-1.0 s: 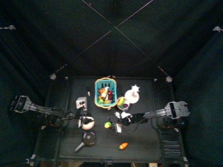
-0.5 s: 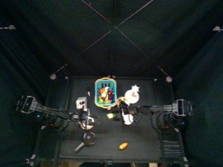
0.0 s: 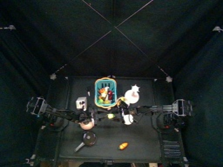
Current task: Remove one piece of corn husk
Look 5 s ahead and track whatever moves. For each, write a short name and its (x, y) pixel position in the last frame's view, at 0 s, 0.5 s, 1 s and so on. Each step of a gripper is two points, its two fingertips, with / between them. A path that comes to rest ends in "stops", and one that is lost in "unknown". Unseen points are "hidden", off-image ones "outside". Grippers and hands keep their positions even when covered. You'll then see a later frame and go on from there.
left gripper: (108, 112)/(107, 117) (109, 111)/(109, 115) (109, 110)/(108, 114) (108, 110)/(108, 113) (108, 109)/(108, 112) (108, 109)/(108, 112) (108, 109)/(108, 111) (108, 110)/(108, 112) (109, 110)/(109, 115) stops

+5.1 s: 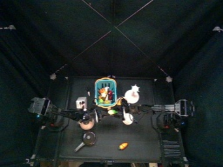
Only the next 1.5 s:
green and yellow toy corn: (113, 112) (112, 112) (121, 118) (153, 142)
right gripper: (113, 109)/(113, 115) (113, 109)/(113, 115) (113, 110)/(113, 115) (114, 114)/(114, 116)

